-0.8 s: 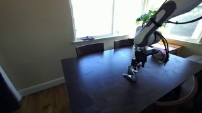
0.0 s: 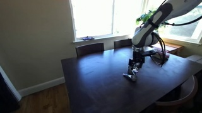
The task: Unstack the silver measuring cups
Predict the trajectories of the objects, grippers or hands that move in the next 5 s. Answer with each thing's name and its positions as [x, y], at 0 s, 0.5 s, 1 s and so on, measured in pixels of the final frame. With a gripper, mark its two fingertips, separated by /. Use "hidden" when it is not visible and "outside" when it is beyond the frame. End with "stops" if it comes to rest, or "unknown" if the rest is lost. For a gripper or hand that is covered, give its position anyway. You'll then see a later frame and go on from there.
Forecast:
medium silver measuring cup: [132, 69] [132, 69] [132, 69] [130, 69] [129, 68] [129, 67] [129, 66] [127, 65] [127, 62] [132, 62] [138, 65]
large silver measuring cup: [132, 70] [132, 70] [132, 70] [130, 70] [129, 70] [128, 69] stops
gripper: [140, 68]/[132, 70] [140, 68]/[132, 70] [137, 70]/[131, 71] [134, 69]/[131, 70] [133, 69]/[131, 69] [133, 68]/[133, 69] [133, 69]/[133, 69] [132, 66]/[131, 66] [131, 63]/[130, 63] [136, 63]/[135, 63] [142, 65]/[142, 65]

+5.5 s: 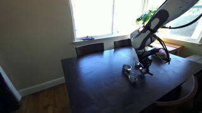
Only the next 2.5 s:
medium silver measuring cup: [144, 71] [142, 71] [139, 70] [137, 70] stops
gripper: [148, 71]/[147, 72] [148, 73]/[148, 74] [144, 72]/[142, 73] [144, 69]/[139, 72] [142, 64]/[134, 68] [138, 61]/[130, 64]

